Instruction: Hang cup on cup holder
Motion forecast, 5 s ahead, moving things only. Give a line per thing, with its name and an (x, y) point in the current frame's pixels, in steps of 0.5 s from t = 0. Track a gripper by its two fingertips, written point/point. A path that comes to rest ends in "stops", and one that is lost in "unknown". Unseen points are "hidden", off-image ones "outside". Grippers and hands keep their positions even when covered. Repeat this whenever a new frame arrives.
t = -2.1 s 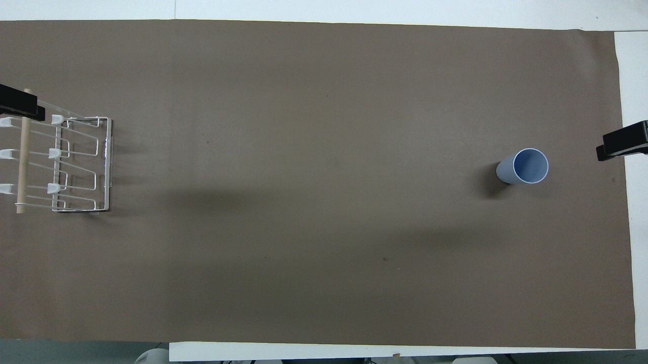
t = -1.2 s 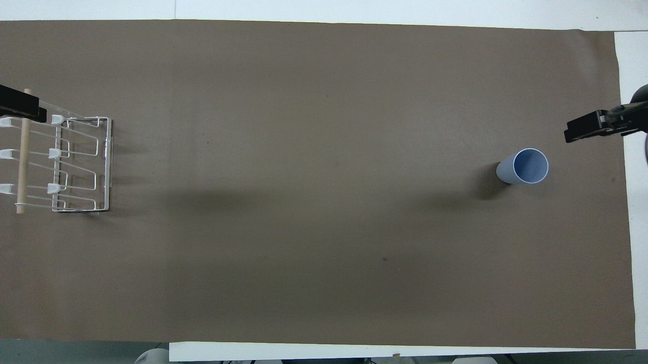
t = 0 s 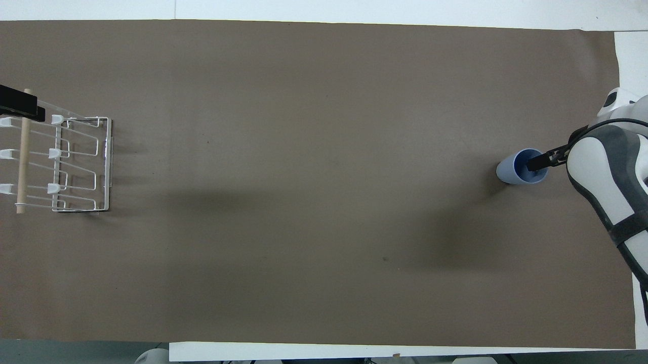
light blue cup: (523, 167) (521, 167) (486, 158) (408, 143) (298, 129) (244, 124) (247, 126) (251, 132) (253, 131) stops
robot's left gripper: (35, 115)/outside (35, 113)/outside (35, 113)/outside (38, 116)/outside (69, 122)/(16, 133) (152, 90)/(122, 137) (187, 67)/(182, 127) (220, 84)/(214, 142) (246, 102)/(240, 155) (250, 109)/(246, 149) (246, 108)/(242, 148)
robot's right gripper: (559, 156)/(528, 165) (540, 162)/(530, 165) (520, 156)/(518, 156) (427, 145)/(426, 144) (302, 141)/(301, 140) (260, 141)/(260, 139) (264, 144)/(263, 143) (269, 148)/(269, 146) (268, 150)/(267, 148) (272, 146)/(271, 144) (268, 146)/(267, 143)

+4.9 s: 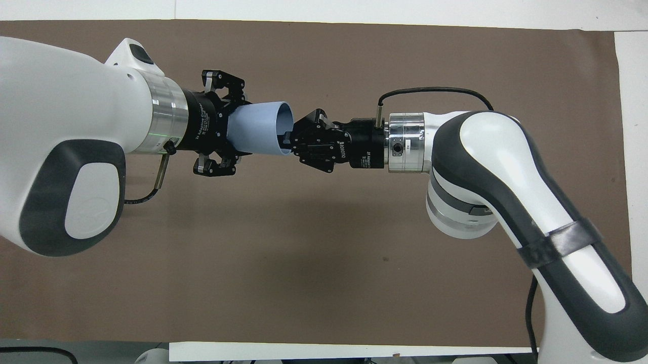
light blue cup: (254, 127) (223, 120) (152, 115) (65, 112) hidden (12, 77) (36, 95) (42, 101) (40, 103) hidden (80, 125)
robot's left gripper: (248, 108)/(244, 149) (216, 102)/(213, 142) (121, 96)/(118, 134) (38, 92)/(28, 127) outside (7, 64)/outside (28, 83)/outside (40, 86)/(12, 108) (40, 87)/(12, 109) (41, 77)/(5, 107) (44, 69)/outside
robot's right gripper: (270, 145)/(269, 144) (286, 155)/(273, 132) (353, 143)/(325, 128) (450, 135)/(415, 131) (544, 128)/(498, 130) (632, 143)/(574, 142) (623, 160)/(568, 156) stops

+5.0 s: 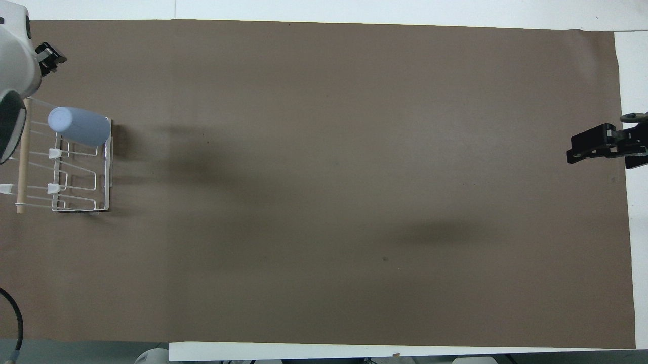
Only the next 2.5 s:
robot's left gripper: (44, 69)/outside (63, 105)/(9, 116) (68, 108)/(14, 110) (55, 94)/outside (51, 104)/outside (50, 116)/outside

